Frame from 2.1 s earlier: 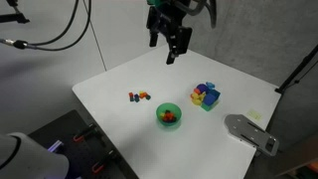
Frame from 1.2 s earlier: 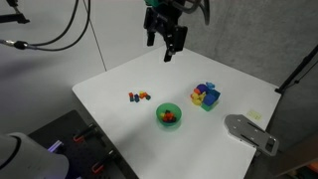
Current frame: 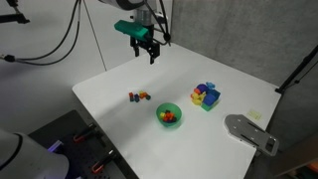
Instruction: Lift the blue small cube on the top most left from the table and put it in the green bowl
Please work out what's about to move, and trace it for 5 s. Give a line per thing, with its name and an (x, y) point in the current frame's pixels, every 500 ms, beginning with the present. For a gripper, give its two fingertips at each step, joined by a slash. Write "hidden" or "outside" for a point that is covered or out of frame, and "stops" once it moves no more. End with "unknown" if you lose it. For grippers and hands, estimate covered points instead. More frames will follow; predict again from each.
small dark blue cube: (148, 97) (148, 97) (148, 97) (148, 97) (148, 97) (148, 97) (148, 97) (148, 97) (148, 98) (150, 98) (154, 94)
gripper: (151, 64)/(138, 57) (154, 75)/(142, 69) (155, 86)/(143, 80) (154, 94)/(143, 89) (154, 99)/(144, 94) (154, 101)/(144, 97) (155, 102)/(145, 98) (155, 100)/(145, 97) (155, 100)/(146, 97) (152, 100)/(149, 99) (156, 96)/(153, 95)

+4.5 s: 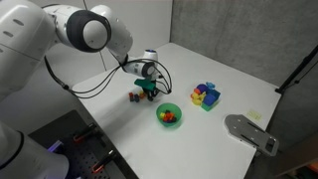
small dark blue cube: (150, 98) (154, 95) (160, 95) (170, 100) (173, 108) (171, 113) (170, 116) (170, 119) stops
gripper: (152, 100)/(149, 99) (156, 97)/(153, 95) (161, 94)/(157, 92) (173, 99)/(169, 97) (176, 112)/(172, 109) (173, 116)/(170, 113) (172, 116)/(168, 113) (177, 109)/(166, 102) (177, 96)/(164, 89) (172, 82)/(159, 75) (163, 71)/(149, 65)

